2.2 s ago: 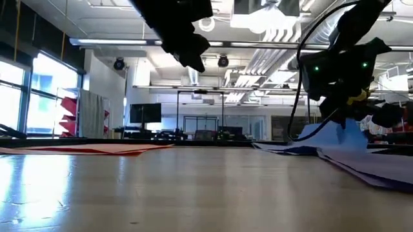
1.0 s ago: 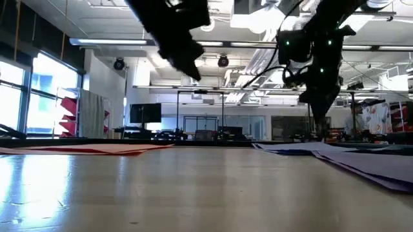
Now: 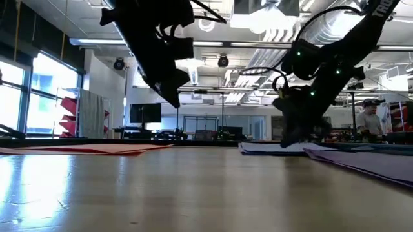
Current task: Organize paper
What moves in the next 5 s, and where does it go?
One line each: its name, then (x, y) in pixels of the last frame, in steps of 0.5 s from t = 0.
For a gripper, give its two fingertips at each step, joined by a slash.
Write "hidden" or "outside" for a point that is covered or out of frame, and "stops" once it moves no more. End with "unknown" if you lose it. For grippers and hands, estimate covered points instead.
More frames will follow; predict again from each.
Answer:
blue paper sheet: (289, 147) (289, 147) (289, 147) (287, 147) (286, 147) (284, 147) (277, 147) (268, 147) (258, 146) stops
blue paper stack: (297, 150) (297, 150) (296, 150) (293, 150) (292, 150) (290, 150) (282, 150) (272, 150) (262, 150) stops
left gripper: (176, 108)/(179, 106) (212, 130)/(215, 128) (229, 147)/(233, 145) (232, 151)/(235, 150) (227, 152)/(230, 150) (227, 152)/(230, 150) (220, 143)/(223, 141) (204, 128)/(207, 126) (189, 113)/(192, 111) (190, 95)/(194, 93) (184, 81)/(188, 79)
right gripper: (284, 148)/(281, 146) (349, 147)/(345, 146) (367, 150)/(361, 149) (356, 151)/(350, 149) (355, 150)/(350, 148) (349, 151)/(344, 149) (327, 152)/(322, 150) (299, 153)/(295, 150) (271, 153)/(268, 151) (282, 99)/(278, 95) outside

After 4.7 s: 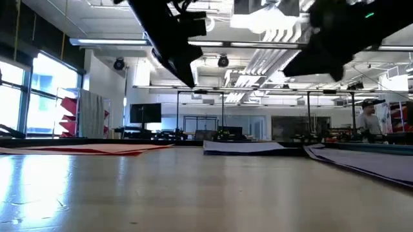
purple paper stack: (376, 164) (376, 164) (363, 169) (346, 173) (329, 177) (315, 180) stops
left gripper: (191, 88)/(194, 86) (180, 77)/(183, 74) (146, 39)/(150, 35) (132, 34)/(136, 31) (117, 29)/(121, 26) (104, 38)/(108, 36) (98, 104)/(102, 102) (90, 143)/(97, 141) (89, 153)/(95, 150) (74, 131)/(78, 129) (52, 138)/(56, 136)
right gripper: (286, 77)/(283, 72) outside (409, 179)/(404, 172) (363, 155)/(358, 148) (318, 130)/(313, 124) (275, 109)/(269, 103) (240, 103)/(235, 97) (214, 97)/(206, 93) (205, 98)/(196, 92) (186, 71)/(179, 65) (171, 91)/(167, 87)

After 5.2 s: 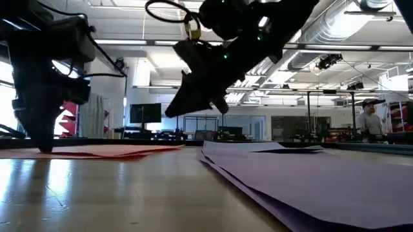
orange paper stack: (88, 152) (87, 155) (87, 155) (79, 157) (77, 158) (80, 159) (85, 160) stops
left gripper: (45, 153)/(50, 151) (54, 130)/(58, 128) (49, 141)/(54, 140) (9, 150)/(15, 148) outside outside outside outside outside (20, 142)/(26, 140) (16, 148)/(22, 146)
right gripper: (170, 117)/(166, 114) (171, 127)/(167, 124) (164, 151)/(160, 148) (160, 156)/(156, 153) (167, 157)/(163, 154) (167, 156)/(162, 153) (156, 152)/(151, 148) (164, 157)/(158, 154) (164, 154)/(159, 151) (165, 141)/(161, 138) (187, 146)/(184, 143)

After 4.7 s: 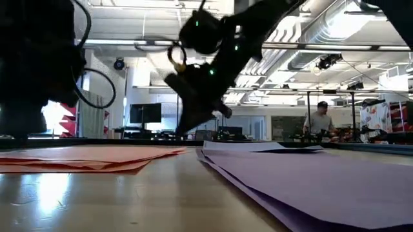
orange paper stack: (84, 158) (84, 158) (88, 158) (91, 159) (91, 159) (90, 157) (90, 155) (86, 155) (94, 154) (98, 162) (98, 164)
left gripper: (18, 142)/(25, 140) (14, 152)/(21, 150) (44, 150)/(49, 149) (52, 110)/(56, 108) (53, 99)/(57, 97) (48, 98)/(53, 95) (37, 92)/(43, 88) (43, 110)/(47, 108) (23, 148)/(29, 145) outside outside
right gripper: (180, 136)/(176, 133) (192, 152)/(189, 150) (183, 141)/(180, 139) (146, 123)/(141, 119) (96, 160)/(90, 155) (101, 170)/(93, 165) (106, 167)/(99, 162) (115, 106)/(101, 99) (170, 145)/(156, 144) (185, 149)/(172, 151) (205, 154)/(195, 156)

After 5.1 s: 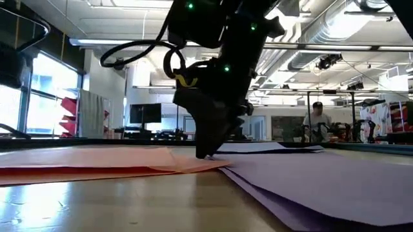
purple paper stack: (319, 180) (322, 180) (319, 181) (315, 182) (310, 183) (309, 182) (314, 179) stops
orange paper stack: (98, 164) (92, 164) (91, 164) (91, 164) (92, 164) (92, 164) (92, 164) (92, 164) (92, 164) (91, 163) (87, 161)
left gripper: outside outside outside outside outside outside outside (108, 109)/(111, 106) (121, 136)/(125, 134) (115, 146)/(119, 145) (103, 145)/(107, 143)
right gripper: (210, 155)/(200, 158) (185, 152)/(172, 153) (250, 162)/(228, 160) (338, 175)/(305, 170) (395, 184)/(354, 177) (353, 160)/(320, 155) (207, 106)/(187, 105) (84, 95)/(56, 91) (56, 145)/(30, 136) (49, 193)/(37, 183) (71, 165)/(62, 155)

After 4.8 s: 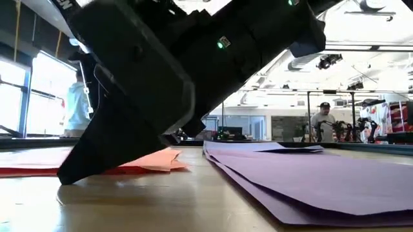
orange paper stack: (89, 161) (83, 160) (81, 159) (81, 159) (81, 159) (76, 160) (83, 160) (83, 160) (87, 159) (86, 160) (84, 161)
left gripper: (108, 146)/(112, 145) (95, 142)/(98, 141) outside outside outside outside outside outside (13, 152)/(20, 150) outside outside
right gripper: (67, 184)/(59, 175) (76, 136)/(67, 124) (100, 125)/(90, 116) (134, 138)/(124, 135) (168, 150)/(158, 153) (156, 144)/(149, 146) (179, 148)/(169, 151) (188, 148)/(178, 151) (179, 148)/(168, 151) (173, 133)/(163, 135) (178, 138)/(168, 140)

